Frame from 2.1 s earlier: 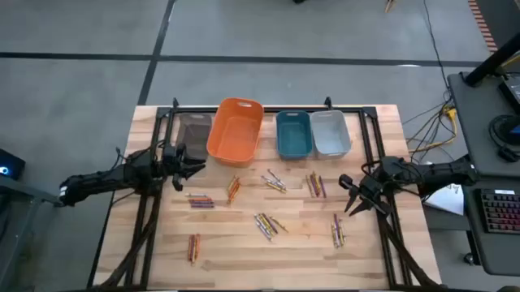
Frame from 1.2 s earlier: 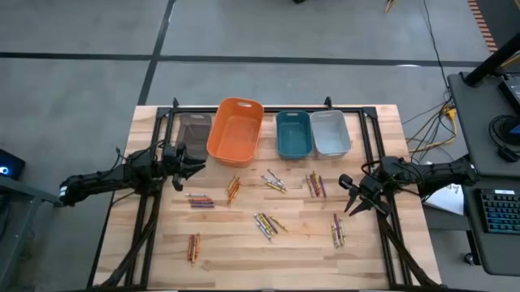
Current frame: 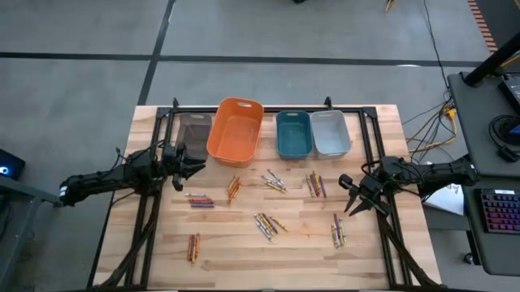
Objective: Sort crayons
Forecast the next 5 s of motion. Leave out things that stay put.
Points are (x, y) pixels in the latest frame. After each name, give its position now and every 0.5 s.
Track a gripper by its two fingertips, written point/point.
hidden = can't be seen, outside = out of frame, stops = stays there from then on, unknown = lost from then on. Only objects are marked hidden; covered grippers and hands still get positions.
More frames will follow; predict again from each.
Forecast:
robot's left gripper: (206, 162)/(206, 166) (206, 162)/(206, 166) (206, 162)/(206, 166) (202, 154)/(201, 156) (197, 142)/(196, 146) (211, 143)/(211, 146) (233, 154)/(232, 158) (228, 152)/(229, 156) (231, 148)/(232, 152) stops
robot's right gripper: (346, 216)/(343, 214) (346, 216)/(343, 214) (345, 216)/(342, 213) (345, 215)/(343, 212) (334, 149)/(335, 145) (323, 127)/(325, 125) (309, 146)/(311, 144) (321, 180)/(323, 178) (316, 188)/(319, 186) (325, 190)/(327, 188) (327, 185)/(330, 181)

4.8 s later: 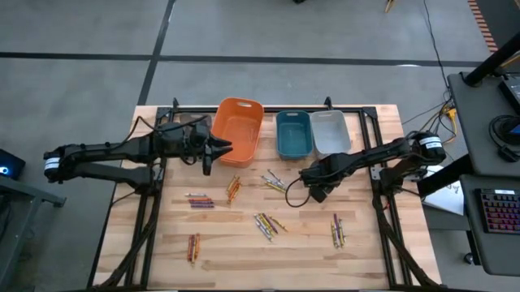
purple crayon: hidden hidden hidden hidden (331, 195) (331, 195) (331, 184) hidden hidden hidden hidden
robot's right gripper: (328, 185)/(331, 181) (327, 187)/(331, 183) (324, 189)/(329, 183) (326, 192)/(332, 187) (326, 192)/(331, 187) (328, 190)/(328, 190) (326, 179)/(326, 179) (288, 140)/(288, 140) (286, 125)/(286, 125) (292, 126)/(292, 126) (288, 125)/(289, 122)

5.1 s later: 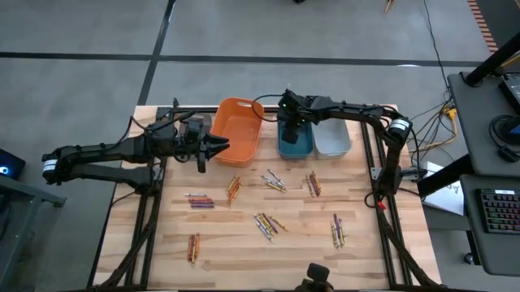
robot's left gripper: (229, 141)/(229, 145) (233, 152)/(234, 156) (237, 179)/(238, 182) (220, 194)/(222, 197) (204, 200)/(205, 203) (201, 194)/(203, 198) (200, 191)/(202, 194) (200, 191)/(201, 194) stops
robot's right gripper: (287, 125)/(289, 121) (286, 125)/(287, 120) (284, 143)/(285, 140) (286, 160)/(286, 157) (286, 164)/(286, 161) stops

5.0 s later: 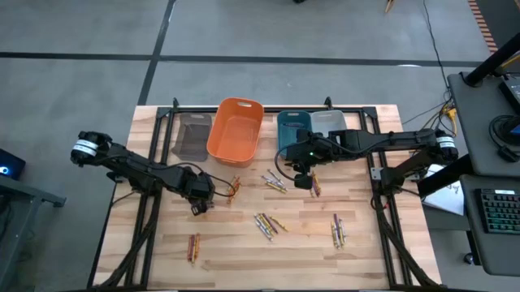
robot's left gripper: (197, 193)/(198, 194) (200, 188)/(201, 188) (222, 171)/(222, 171) (230, 132)/(230, 132) (238, 126)/(238, 126) (237, 127)/(237, 127) (242, 124)/(242, 124) (242, 121)/(242, 121) (239, 128)/(239, 128) stops
robot's right gripper: (286, 165)/(286, 162) (286, 165)/(286, 162) (299, 168)/(299, 165) (309, 170)/(309, 167) (304, 169)/(305, 166) stops

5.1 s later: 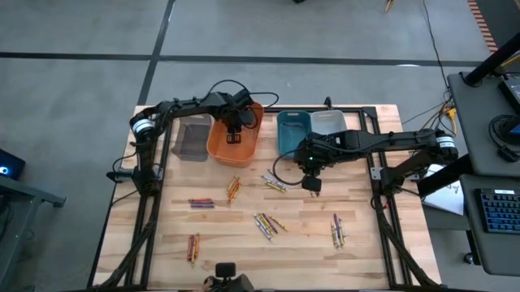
robot's left gripper: (238, 127)/(238, 130) (242, 122)/(243, 125) (250, 147)/(249, 152) (241, 161)/(241, 165) stops
robot's right gripper: (300, 168)/(300, 165) (299, 168)/(300, 166) (299, 189)/(300, 186) (320, 212)/(321, 210) (339, 222)/(341, 220) (350, 221)/(352, 219) (343, 217)/(345, 216) stops

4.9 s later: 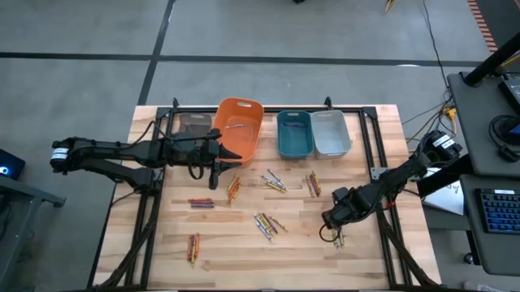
gray crayon: (342, 230) (344, 230) (349, 231) hidden hidden hidden hidden hidden hidden (245, 111) (239, 108)
robot's left gripper: (241, 158)/(242, 163) (241, 158)/(242, 163) (242, 158)/(242, 163) (242, 158)/(242, 163) (242, 158)/(242, 163) (242, 158)/(242, 163) (242, 158)/(242, 163) (242, 158)/(242, 163) (237, 154)/(237, 159) (226, 149)/(226, 154) (218, 148)/(218, 154)
robot's right gripper: (341, 220)/(346, 218) (343, 219)/(347, 217) (346, 217)/(351, 215) (353, 229)/(360, 228) (351, 226)/(357, 225) (353, 224)/(354, 224) (347, 211)/(347, 211) (316, 178)/(316, 178) (280, 137)/(280, 137) (241, 108)/(241, 108) (235, 109)/(235, 109)

